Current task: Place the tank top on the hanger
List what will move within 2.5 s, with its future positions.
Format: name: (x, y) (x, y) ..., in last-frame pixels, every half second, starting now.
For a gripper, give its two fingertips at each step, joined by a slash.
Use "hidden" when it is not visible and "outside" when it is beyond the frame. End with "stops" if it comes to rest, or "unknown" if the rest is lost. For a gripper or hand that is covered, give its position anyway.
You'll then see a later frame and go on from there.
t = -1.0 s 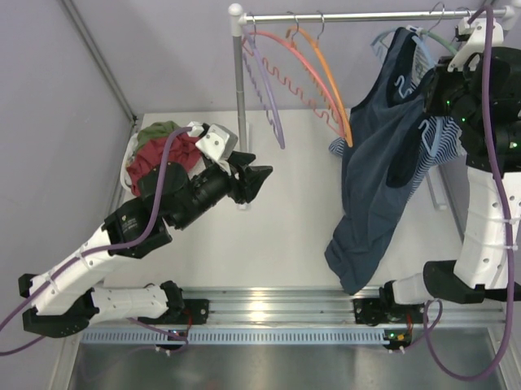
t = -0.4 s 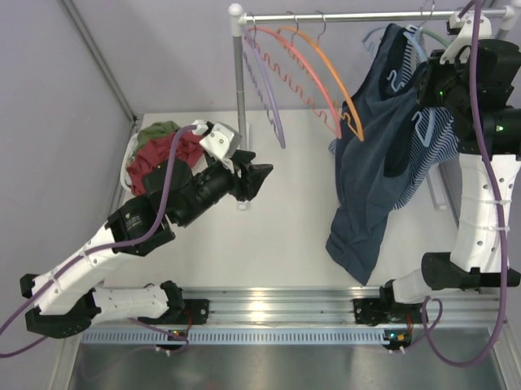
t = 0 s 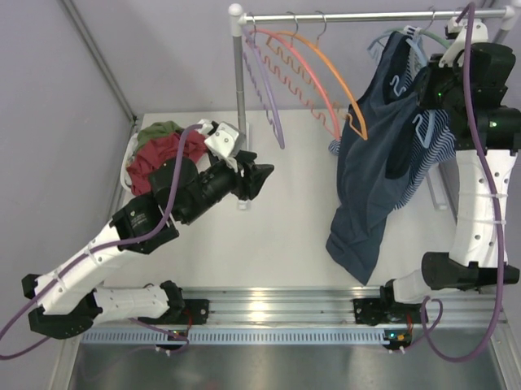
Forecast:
robot's left gripper: (257, 155)/(272, 165) (259, 158)/(274, 168) (258, 159)/(274, 169) (256, 161)/(271, 171) (251, 175)/(266, 183) (249, 201)/(263, 207)
robot's right gripper: (419, 86)/(422, 86) (415, 89)/(420, 89) (410, 88)/(434, 88) (402, 108)/(442, 108) (373, 174)/(403, 170) (358, 203)/(385, 202)

